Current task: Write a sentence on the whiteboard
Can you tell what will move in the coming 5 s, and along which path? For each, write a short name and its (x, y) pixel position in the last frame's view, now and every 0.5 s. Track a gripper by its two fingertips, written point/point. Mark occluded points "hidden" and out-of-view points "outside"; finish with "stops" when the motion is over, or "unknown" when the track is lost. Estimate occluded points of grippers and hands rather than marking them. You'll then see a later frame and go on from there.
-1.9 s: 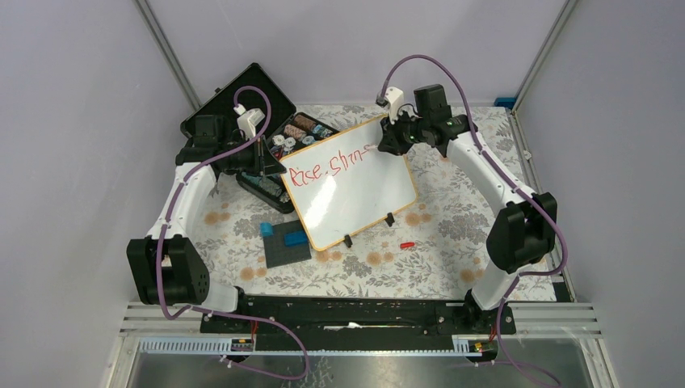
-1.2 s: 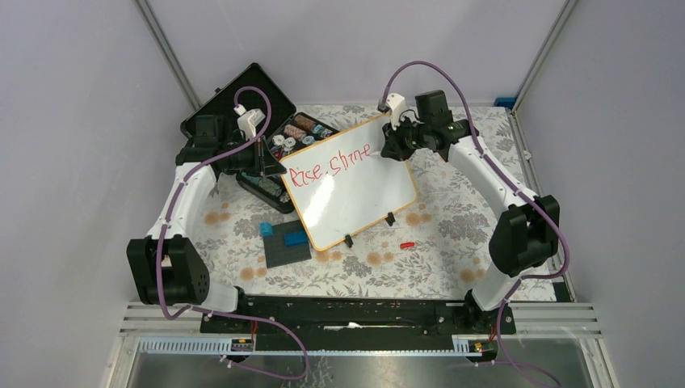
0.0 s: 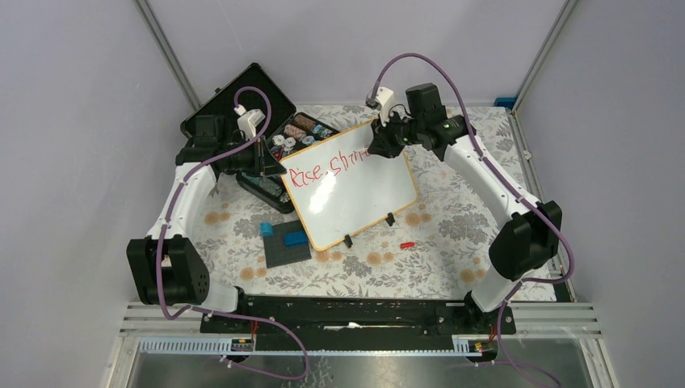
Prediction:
red-ink whiteboard marker: (369, 150) (366, 148) (366, 149) (365, 157) (362, 180) (352, 190) (337, 198) (333, 208) (332, 205) (331, 204) (336, 217)
robot's left gripper: (284, 170)/(285, 170) (284, 170)/(285, 170) (284, 170)/(285, 170) (283, 170)/(285, 170) (282, 173)/(288, 174) (284, 181)/(289, 182) (289, 181)/(292, 182) stops
robot's right gripper: (369, 150)/(370, 148) (365, 149)/(366, 147) (366, 150)/(367, 148) (365, 154)/(366, 153) (362, 178)/(363, 176) (352, 191)/(352, 189) (336, 199)/(337, 197) (332, 209)/(333, 207) (331, 203)/(332, 201) (332, 205)/(333, 203) (336, 219)/(337, 217)

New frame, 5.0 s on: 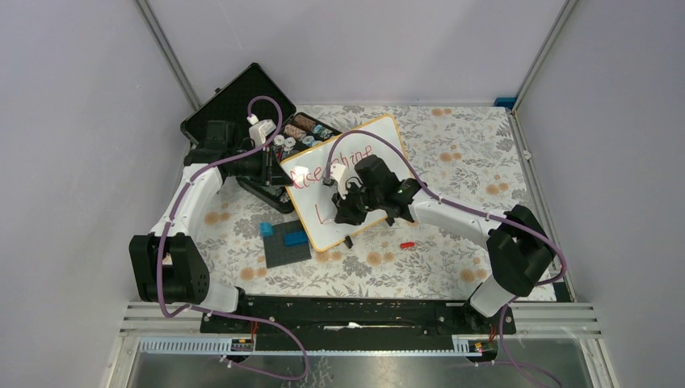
red-ink whiteboard marker: (336, 218) (334, 213) (333, 208) (336, 209) (338, 212) (335, 215) (339, 217) (339, 210) (338, 203) (341, 204) (344, 211)
robot's right gripper: (336, 219)/(337, 217) (335, 214)/(335, 212) (334, 209)/(335, 208) (338, 211)/(338, 209) (338, 213)/(339, 211) (336, 217)/(337, 215) (338, 222)/(338, 220) (339, 208)/(340, 206) (339, 204)/(339, 202) (342, 206)/(343, 204) (345, 213)/(345, 211)

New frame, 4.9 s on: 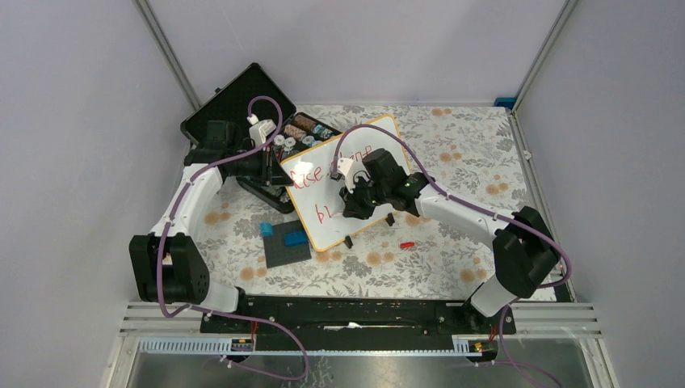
robot's right gripper: (345, 213)/(345, 211) (344, 212)/(345, 210) (344, 205)/(345, 203) (346, 203)/(347, 201) (347, 202)/(347, 200) (351, 200)/(352, 198) (350, 203)/(351, 201) (352, 210)/(353, 208) (350, 200)/(351, 198) stops

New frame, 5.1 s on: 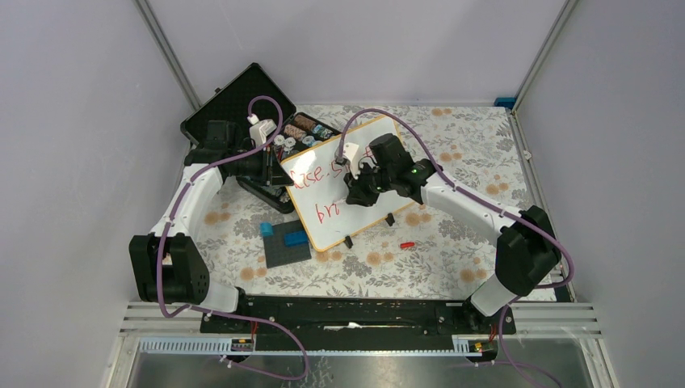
red-ink whiteboard marker: (347, 199) (356, 191) (365, 188) (363, 187) (362, 194) (361, 201) (359, 196) stops
robot's right gripper: (348, 200)/(348, 198) (358, 191)/(358, 189) (366, 188)/(366, 186) (364, 187)/(365, 186) (360, 196)/(361, 194) (359, 203)/(360, 201) (359, 198)/(360, 197) (357, 197)/(358, 196) (354, 200)/(355, 199) (357, 203)/(358, 201) (359, 197)/(360, 195)

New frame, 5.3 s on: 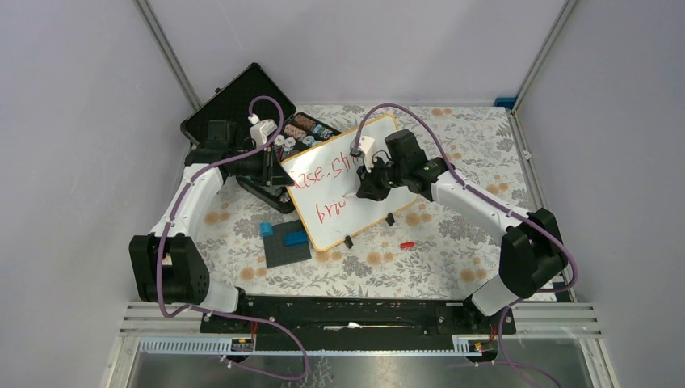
red-ink whiteboard marker: (358, 193) (360, 201) (359, 209) (353, 203) (354, 199) (355, 197) (357, 194) (363, 192) (362, 187) (362, 190) (365, 202)
robot's right gripper: (358, 194)/(359, 192) (360, 202)/(361, 201) (360, 210)/(361, 209) (353, 207)/(354, 205) (353, 199)/(354, 198) (355, 198)/(356, 196) (358, 195)/(359, 194) (362, 194)/(363, 192) (362, 187)/(363, 186) (362, 190)/(363, 188) (366, 204)/(366, 203)

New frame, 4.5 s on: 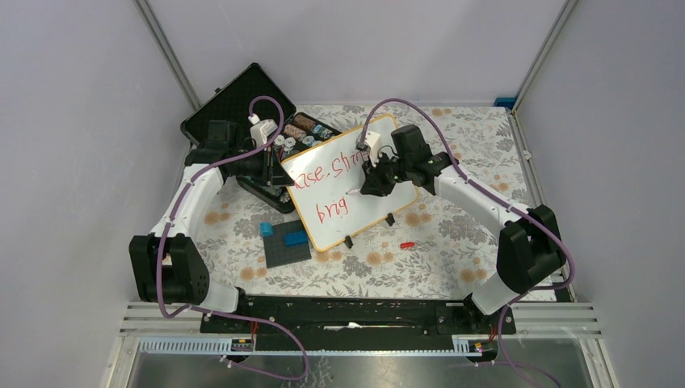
red-ink whiteboard marker: (362, 190) (365, 202) (363, 195) (366, 192) (368, 194) (370, 196) (370, 192) (371, 189) (377, 185) stops
robot's right gripper: (362, 191)/(363, 189) (366, 204)/(366, 203) (364, 196)/(365, 194) (366, 194)/(367, 192) (369, 195)/(370, 194) (370, 200)/(371, 198) (371, 191)/(372, 189) (370, 190)/(371, 189) (377, 187)/(378, 185) (374, 180)/(375, 179) (372, 181)/(373, 179)

